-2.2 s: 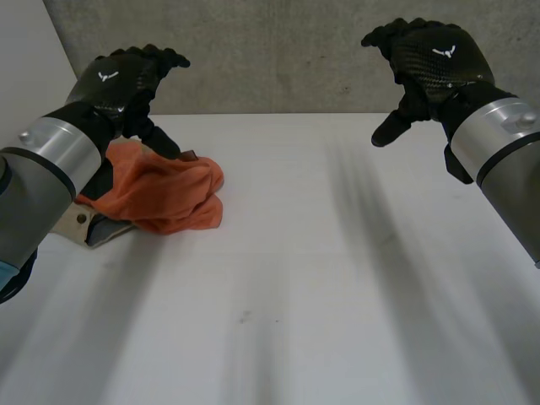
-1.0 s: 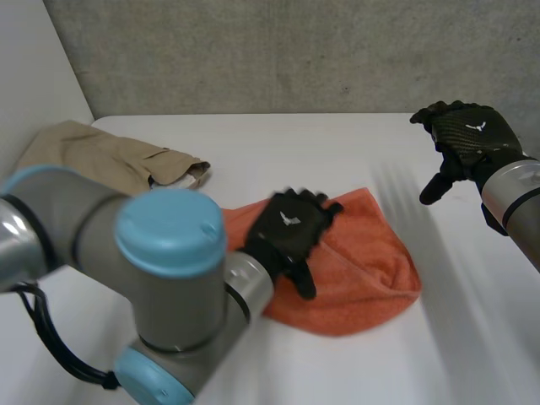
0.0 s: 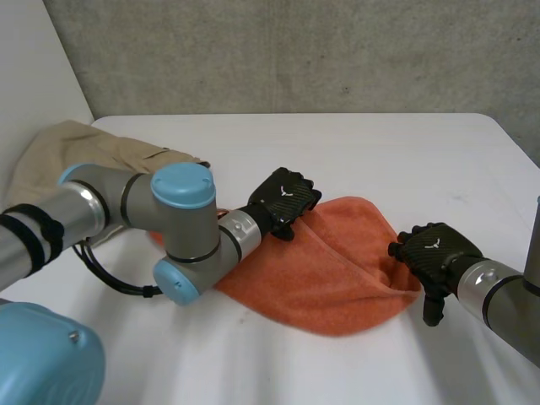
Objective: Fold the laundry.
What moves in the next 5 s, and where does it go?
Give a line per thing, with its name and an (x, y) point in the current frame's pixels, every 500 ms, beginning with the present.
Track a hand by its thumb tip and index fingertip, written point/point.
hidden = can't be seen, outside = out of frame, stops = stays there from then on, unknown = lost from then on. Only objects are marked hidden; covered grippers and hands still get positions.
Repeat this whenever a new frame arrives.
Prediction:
orange towel: (300, 262) (288, 251) (277, 241) (278, 226) (300, 205) (284, 127) (279, 109) (291, 180) (295, 208) stops
left robot hand: (289, 236)/(316, 202) (248, 219)/(278, 179) (206, 202)/(240, 157) (170, 187)/(200, 143) (143, 175)/(159, 143) (147, 124)/(157, 99) (146, 129)/(156, 101) (139, 217)/(158, 174) (153, 263)/(174, 219) (171, 259)/(187, 229) (169, 253)/(183, 227)
right robot hand: (431, 321)/(392, 251) (420, 308)/(380, 243) (409, 295)/(368, 234) (420, 255)/(380, 203) (464, 175)/(429, 140) (432, 122)/(409, 89) (415, 130)/(396, 96) (419, 226)/(395, 189) (419, 266)/(392, 228) (418, 270)/(391, 232) (419, 271)/(392, 233)

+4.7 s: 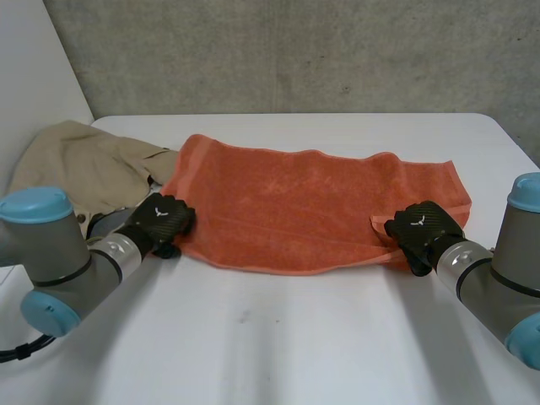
orange towel: (295, 208) (295, 208) (295, 208) (298, 208) (299, 223) (299, 223) (299, 223) (299, 253) (294, 253) (294, 227) (294, 217)
left robot hand: (176, 253)/(188, 230) (165, 252)/(179, 224) (170, 255)/(184, 226) (181, 236)/(192, 215) (143, 256)/(159, 231) (143, 262)/(156, 238) (141, 261)/(154, 235) (115, 328)/(140, 293) (121, 279)/(141, 251) (144, 204)/(154, 182) (158, 179)/(169, 135)
right robot hand: (418, 272)/(391, 233) (419, 271)/(392, 233) (419, 271)/(392, 233) (421, 270)/(393, 232) (430, 306)/(389, 245) (422, 238)/(370, 195) (405, 232)/(372, 212) (495, 297)/(470, 280) (507, 275)/(489, 258) (471, 206)/(459, 186) (464, 171)/(455, 128)

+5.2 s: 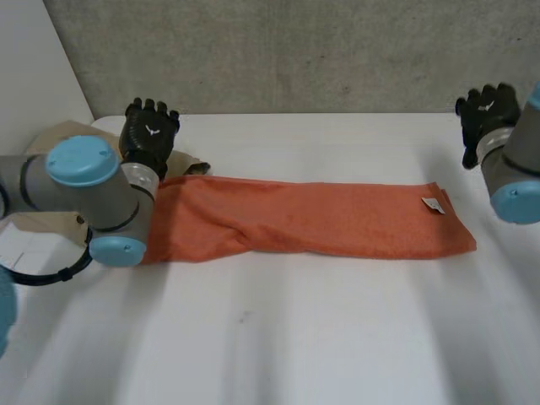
orange towel: (294, 219) (294, 219) (335, 224) (386, 230) (356, 231) (327, 231) (333, 231) (292, 234) (294, 238) stops
left robot hand: (162, 174)/(175, 115) (160, 238)/(175, 169) (158, 251)/(173, 178) (156, 250)/(171, 176) (172, 237)/(191, 162) (199, 233)/(221, 158) (234, 246)/(259, 174) (207, 215)/(224, 136) (265, 252)/(278, 184) (260, 256)/(282, 184) (261, 220)/(304, 133)
right robot hand: (468, 165)/(459, 106) (464, 243)/(444, 192) outside outside outside (351, 232)/(312, 180) (436, 237)/(413, 202) (277, 262)/(240, 194) (320, 251)/(302, 188) (326, 275)/(313, 214) (338, 284)/(333, 219)

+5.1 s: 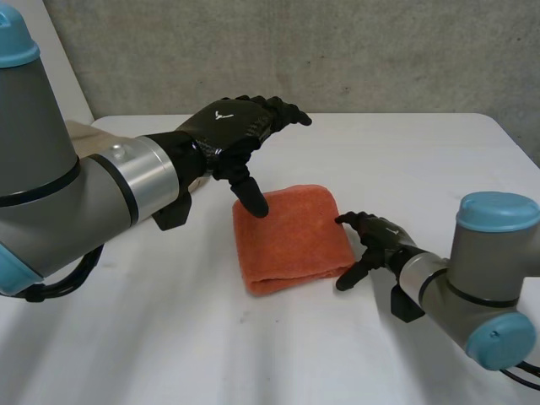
orange towel: (292, 239) (284, 235) (345, 208) (458, 175) (501, 174) stops
khaki shorts: (95, 180) (95, 180) (95, 180) (95, 180) (95, 180) (95, 180) (97, 178) (103, 170) (245, 240) (245, 248) (251, 249)
left robot hand: (262, 213)/(309, 122) (262, 219)/(309, 130) (262, 221)/(309, 133) (263, 225)/(309, 137) (258, 217)/(302, 129) (220, 195)/(255, 110) (111, 198)/(132, 142) (115, 198)/(127, 165) (337, 291)/(376, 210) (192, 271)/(216, 204) (181, 249)/(197, 204)
right robot hand: (341, 286)/(337, 220) (310, 263)/(311, 218) (376, 210)/(380, 182) (459, 175)/(467, 150) outside outside (345, 269)/(304, 199) (368, 295)/(329, 224) (438, 237)/(420, 163) (384, 250)/(351, 180) (366, 249)/(338, 201)

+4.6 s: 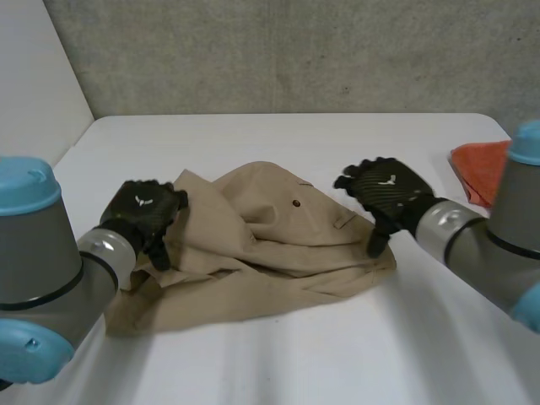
khaki shorts: (245, 250) (253, 249) (251, 209) (249, 136) (282, 163) (300, 207) (301, 218) stops
left robot hand: (163, 267)/(184, 202) (186, 244)/(200, 205) (181, 161)/(192, 132) (154, 56)/(164, 21) (209, 103)/(208, 19) (207, 149)/(213, 81) (196, 253)/(210, 204) (194, 294)/(207, 252) (193, 296)/(207, 254) (189, 302)/(206, 260) (187, 303)/(205, 263)
right robot hand: (373, 253)/(337, 184) (364, 248)/(338, 206) (370, 187)/(354, 160) (418, 59)/(407, 37) (424, 76)/(415, 53) (404, 171)/(382, 120) (403, 254)/(373, 197) (405, 275)/(379, 233) (406, 271)/(381, 234) (408, 274)/(382, 235) (411, 276)/(384, 237)

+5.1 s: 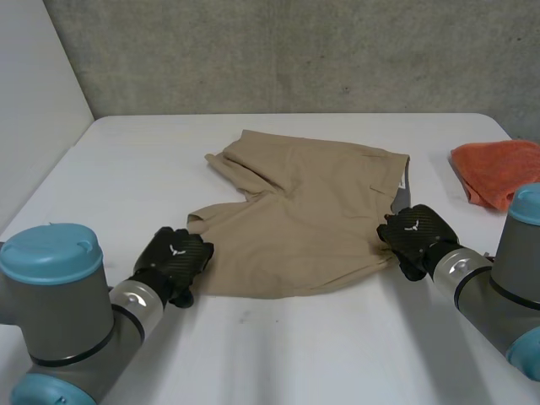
khaki shorts: (301, 219) (301, 219) (302, 218) (310, 265) (310, 235) (308, 186) (312, 236) (317, 212) (317, 216) (317, 217) (331, 216)
left robot hand: (186, 303)/(205, 264) (186, 294)/(202, 265) (186, 281)/(200, 252) (154, 353)/(179, 314) (182, 225)/(198, 193) (143, 172)/(158, 141) (154, 247)/(175, 212) (226, 161)/(235, 139) (227, 159)/(243, 97) (217, 235)/(234, 155) (216, 242)/(233, 163)
right robot hand: (412, 276)/(384, 237) (413, 278)/(386, 239) (415, 279)/(386, 240) (459, 345)/(414, 306) (447, 258)/(416, 222) (478, 171)/(456, 144) (477, 271)/(437, 234) (436, 198)/(420, 170) (440, 188)/(427, 125) (417, 278)/(401, 219) (462, 246)/(449, 213)

